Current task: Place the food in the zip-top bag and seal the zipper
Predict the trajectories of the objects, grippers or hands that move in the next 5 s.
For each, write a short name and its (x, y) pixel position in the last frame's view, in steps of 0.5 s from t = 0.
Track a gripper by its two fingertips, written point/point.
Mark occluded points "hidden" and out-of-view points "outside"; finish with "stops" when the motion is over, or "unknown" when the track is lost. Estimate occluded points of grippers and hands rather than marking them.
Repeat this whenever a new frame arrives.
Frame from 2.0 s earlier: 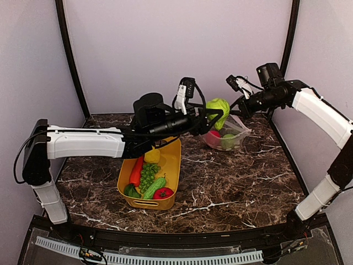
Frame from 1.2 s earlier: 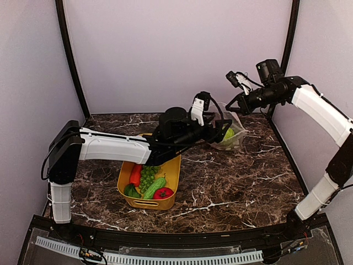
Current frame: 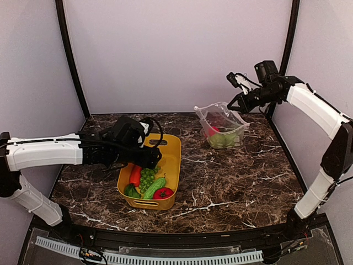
clear zip-top bag: (223, 126) (222, 128) (223, 132) (222, 131) (222, 131) (222, 132) (222, 132) (222, 132) (223, 132) (223, 134) (223, 138)
light green cabbage: (218, 140) (217, 142) (218, 142) (218, 142) (218, 142) (218, 142) (218, 142) (218, 142) (218, 142) (218, 146) (216, 151)
green grape bunch: (148, 176) (148, 176) (148, 176) (148, 176) (148, 177) (148, 176) (148, 175) (158, 165) (177, 138) (196, 123) (214, 126)
yellow lemon: (152, 155) (152, 155) (152, 155) (152, 155) hidden hidden hidden (156, 158) (152, 160) stops
red apple: (212, 133) (213, 133) (213, 133) (213, 133) (213, 133) (213, 133) (213, 133) (213, 133) (213, 133) (211, 137) (208, 143)
green apple: (231, 139) (231, 139) (231, 139) (231, 139) (231, 139) (231, 139) (231, 139) (231, 139) (231, 139) (230, 142) (229, 148)
robot's left gripper: (143, 151)/(161, 156) (132, 160)/(147, 164) (142, 163)/(155, 167) (146, 168)/(153, 170) (150, 163)/(156, 167) (151, 164)/(155, 167) (153, 166)/(153, 166) (157, 149)/(158, 149) (172, 131)/(172, 132) (194, 92)/(195, 92) (225, 104)/(225, 105)
robot's right gripper: (229, 107)/(229, 107) (228, 110)/(228, 110) (230, 118)/(230, 118) (230, 117)/(230, 117) (229, 117)/(229, 117) (228, 119)/(228, 118) (228, 119)/(228, 119) (228, 119)/(228, 118) (228, 121)/(228, 121) (228, 119)/(228, 119) (228, 117)/(228, 117)

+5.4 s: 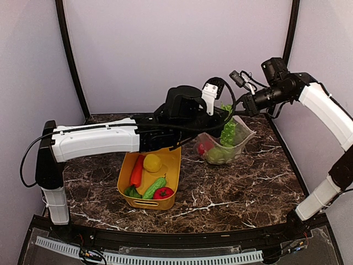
clear zip-top bag: (223, 140) (222, 140) (225, 131) (228, 134) (231, 138) stops
light green cabbage: (215, 156) (212, 161) (212, 158) (221, 150) (227, 146) stops
green grape bunch: (228, 128) (222, 144) (221, 149) (228, 148) (234, 149) stops
red apple: (205, 148) (201, 152) (201, 148) (214, 139) (222, 135) stops
green apple: (228, 152) (226, 155) (227, 153) (235, 146) (240, 143) stops
robot's left gripper: (227, 114)/(227, 114) (218, 112)/(233, 120) (189, 105)/(207, 113) (159, 144)/(177, 152) (136, 166)/(152, 173) (147, 181)/(160, 188) (153, 188)/(167, 195) (158, 189)/(166, 193) (149, 185)/(161, 192) (151, 191)/(164, 197) (157, 192)/(163, 195)
robot's right gripper: (228, 112)/(228, 112) (225, 108)/(225, 108) (236, 94)/(236, 94) (236, 110)/(236, 110) (236, 123)/(237, 123) stops

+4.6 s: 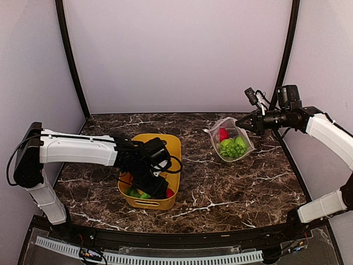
light green cabbage: (227, 146) (227, 146) (227, 146) (227, 146) (227, 146) (227, 146) (225, 149) (222, 156) (223, 158) stops
green grape bunch: (234, 150) (234, 150) (234, 150) (234, 150) (234, 150) (233, 150) (230, 151) (229, 155) (232, 158) (234, 160) (229, 161)
yellow lemon: hidden hidden (153, 165) (153, 165) (153, 164) (167, 148) (201, 138) (227, 134) (229, 133) (226, 149) (229, 147)
red apple: (222, 135) (222, 135) (222, 135) (222, 135) (222, 135) (222, 135) hidden (208, 151) hidden hidden (216, 147)
green apple: (240, 143) (240, 143) (240, 143) (240, 143) (240, 143) (240, 143) (238, 146) (236, 151) (241, 155) (245, 155) (241, 157)
robot's left gripper: (152, 192)/(165, 198) (156, 191)/(162, 194) (149, 170)/(161, 176) (144, 157)/(161, 164) (148, 161)/(162, 166) (152, 154)/(166, 159) (193, 129)/(207, 136) (222, 135)/(236, 142) (215, 131)/(231, 136) (222, 127)/(241, 133) (212, 116)/(230, 122)
robot's right gripper: (236, 124)/(236, 123) (236, 124)/(236, 123) (236, 124)/(236, 124) (236, 124)/(236, 124) (236, 124)/(236, 124) (237, 124)/(237, 124) (236, 116)/(236, 116) (236, 113)/(236, 113) (234, 114)/(234, 113) (235, 108)/(235, 108) (244, 103)/(244, 103)

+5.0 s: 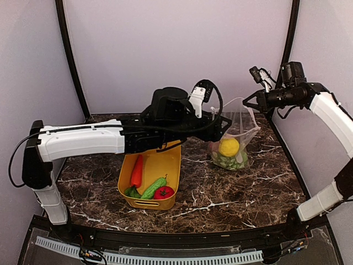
clear zip-top bag: (233, 135) (233, 133) (239, 126) (240, 135) (238, 139) stops
light green cabbage: (223, 158) (223, 157) (231, 145) (231, 149) stops
green grape bunch: (229, 161) (228, 158) (238, 148) (237, 153) stops
yellow lemon: (229, 147) (228, 141) (237, 130) (237, 134) stops
red apple: (216, 147) hidden (223, 135) (222, 138) stops
green apple: (241, 157) (241, 156) (245, 144) (243, 144) stops
bumpy green cucumber: (153, 188) (153, 188) (153, 188) (153, 188) (153, 188) (153, 188) (150, 188) (147, 186) stops
robot's left gripper: (212, 116)/(230, 122) (171, 134)/(190, 141) (149, 151)/(168, 159) (137, 168)/(155, 177) (142, 183)/(155, 193) (151, 185)/(165, 197) (153, 189)/(168, 200) (152, 186)/(162, 192) (150, 167)/(162, 173) (151, 177)/(166, 186) (154, 188)/(167, 197)
robot's right gripper: (244, 103)/(244, 103) (244, 101)/(244, 101) (249, 98)/(249, 98) (248, 112)/(248, 112) (245, 119)/(245, 119) stops

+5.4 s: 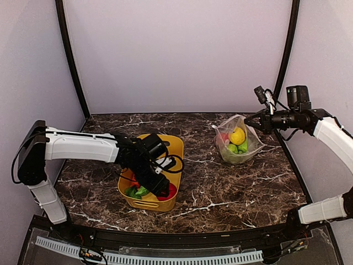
clear zip-top bag: (238, 140) (238, 140) (238, 140) (238, 140) (238, 140) (236, 139) (232, 141) (231, 143) stops
light green cabbage: (231, 150) (231, 150) (231, 150) (231, 150) (231, 150) (229, 151) (226, 154) (223, 159) (222, 160) (222, 161) (223, 163)
green grape bunch: (236, 156) (236, 156) (236, 156) (236, 156) (236, 156) (235, 157) (232, 160) (231, 163) (230, 165) stops
yellow lemon: (237, 136) (237, 136) (237, 136) (237, 136) (237, 136) (235, 136) (233, 141) (231, 145) stops
red tomato: (166, 191) (166, 190) (166, 190) (164, 187) (164, 178) (186, 150) (216, 134) (231, 132) (230, 133) (230, 135) (225, 147)
red apple: (222, 139) (222, 139) (222, 139) (222, 139) (222, 139) (222, 139) hidden hidden hidden (215, 146) (216, 146)
green apple: (242, 146) (242, 146) (242, 146) (242, 146) (242, 146) (241, 148) (241, 152) (241, 157) (242, 159) stops
robot's left gripper: (156, 189)/(167, 195) (150, 174)/(159, 180) (154, 180)/(168, 189) (160, 186)/(172, 193) (153, 172)/(166, 180) (176, 152)/(188, 160) (218, 127)/(232, 134) (222, 131)/(237, 139) (220, 134)/(235, 142) (223, 127)/(239, 136) (220, 128)/(239, 140)
robot's right gripper: (245, 121)/(245, 121) (245, 122)/(245, 122) (245, 122)/(245, 122) (245, 122)/(245, 122) (245, 122)/(246, 122) (239, 116)/(239, 116) (235, 116)/(235, 116) stops

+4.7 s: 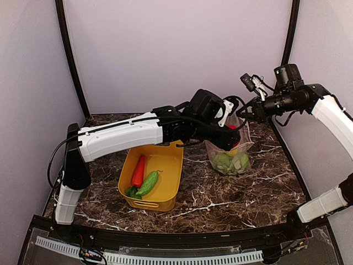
clear zip-top bag: (229, 144) (229, 144) (229, 144) (229, 143) (227, 139) (241, 131) (240, 136) (239, 138) stops
light green cabbage: (222, 162) (223, 164) (223, 164) (219, 164) (209, 162) (231, 149) (235, 149) stops
green grape bunch: (230, 167) (231, 167) (231, 168) (227, 167) (219, 165) (238, 154) (239, 155) stops
yellow lemon: (230, 147) (231, 145) (231, 145) (226, 146) (215, 145) (237, 134) (242, 134) stops
red tomato: (229, 136) (220, 156) (220, 156) (223, 155) (228, 151) (245, 142) (246, 145) stops
red apple: (215, 146) (217, 146) (217, 146) (211, 147) (198, 151) (227, 138) (231, 136) stops
green apple: (242, 161) (242, 161) (242, 161) (236, 162) (225, 164) hidden hidden hidden hidden hidden hidden
robot's left gripper: (222, 129)/(239, 140) (220, 121)/(236, 132) (204, 136)/(213, 139) (214, 138)/(215, 138) (236, 119)/(236, 119) (222, 121)/(235, 123) (179, 142)/(198, 149) (151, 161)/(167, 171) (147, 176)/(158, 185) (146, 179)/(156, 188) (148, 181)/(154, 188)
robot's right gripper: (237, 114)/(237, 114) (237, 114)/(237, 114) (237, 115)/(237, 115) (238, 115)/(238, 115) (249, 99)/(249, 99) (250, 97)/(250, 97) (245, 113)/(245, 113) (244, 118)/(244, 118) (243, 120)/(243, 120) stops

